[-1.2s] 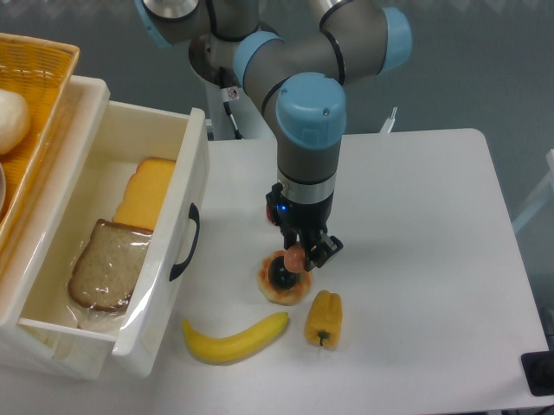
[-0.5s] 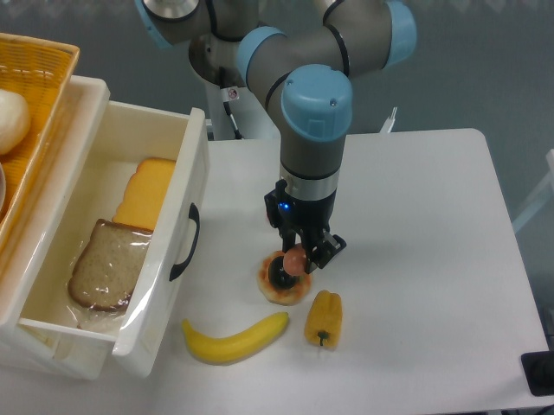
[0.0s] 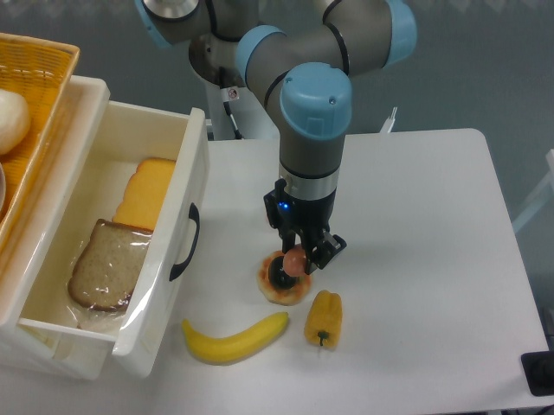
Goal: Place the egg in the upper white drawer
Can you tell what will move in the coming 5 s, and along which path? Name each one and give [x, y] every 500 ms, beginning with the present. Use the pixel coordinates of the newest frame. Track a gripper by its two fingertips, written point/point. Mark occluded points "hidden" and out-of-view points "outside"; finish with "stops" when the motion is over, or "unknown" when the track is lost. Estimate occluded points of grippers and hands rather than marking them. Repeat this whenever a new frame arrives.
brown egg: [296, 261] [292, 258] [268, 244] [221, 226] [162, 214] [121, 205] [108, 202] [101, 207] [100, 209] stops
gripper: [308, 268]/[292, 253] [310, 268]/[292, 255] [280, 251]/[258, 240] [242, 229]/[218, 217] [161, 225]/[143, 209] [129, 213]/[118, 194] [121, 213]/[111, 194] [113, 217]/[104, 198] [112, 220]/[103, 200] [110, 221]/[101, 200] [108, 223]/[99, 200]

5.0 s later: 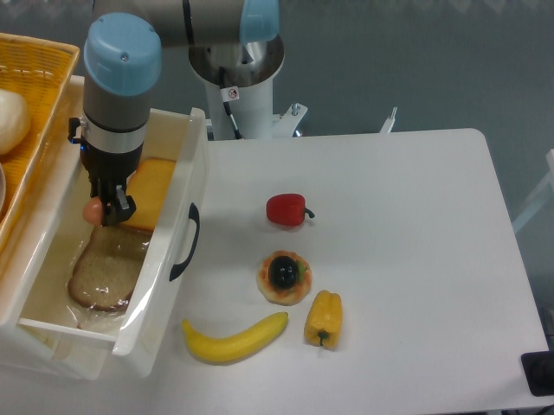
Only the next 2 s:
brown egg: [97, 210] [106, 235] [117, 253] [119, 255] [123, 246]
gripper: [108, 223]/[99, 200] [110, 225]/[98, 197] [110, 227]/[96, 193] [126, 223]/[108, 188] [174, 211]/[141, 170]

